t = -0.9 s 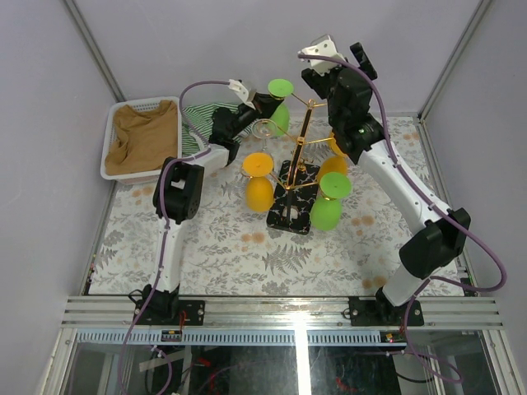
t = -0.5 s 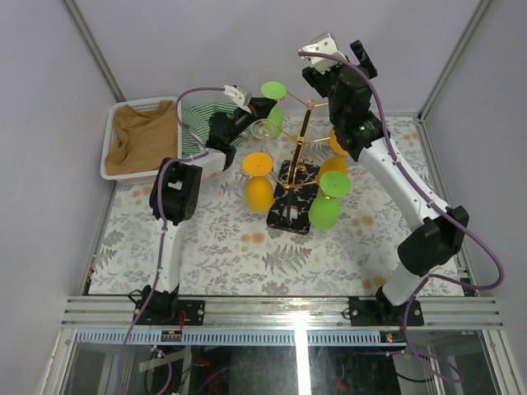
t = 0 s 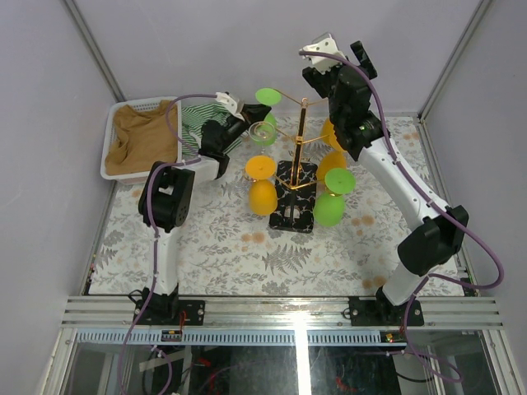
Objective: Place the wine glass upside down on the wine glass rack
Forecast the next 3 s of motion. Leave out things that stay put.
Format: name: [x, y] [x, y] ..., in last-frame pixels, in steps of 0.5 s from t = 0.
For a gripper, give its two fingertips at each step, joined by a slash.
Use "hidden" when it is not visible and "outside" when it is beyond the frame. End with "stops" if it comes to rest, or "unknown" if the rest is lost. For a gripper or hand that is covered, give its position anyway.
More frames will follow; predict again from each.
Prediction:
robot's left gripper: [267, 104]/[267, 105] [274, 104]/[275, 104] [267, 99]/[281, 112] [251, 107]/[270, 120] [219, 103]/[241, 110] [190, 81]/[218, 81] [175, 80]/[206, 79]
robot's right gripper: [330, 70]/[362, 54] [329, 73]/[361, 56] [326, 73]/[357, 56] [323, 76]/[354, 59] [321, 83]/[352, 67] [352, 52]/[387, 44] [390, 64]/[424, 64]

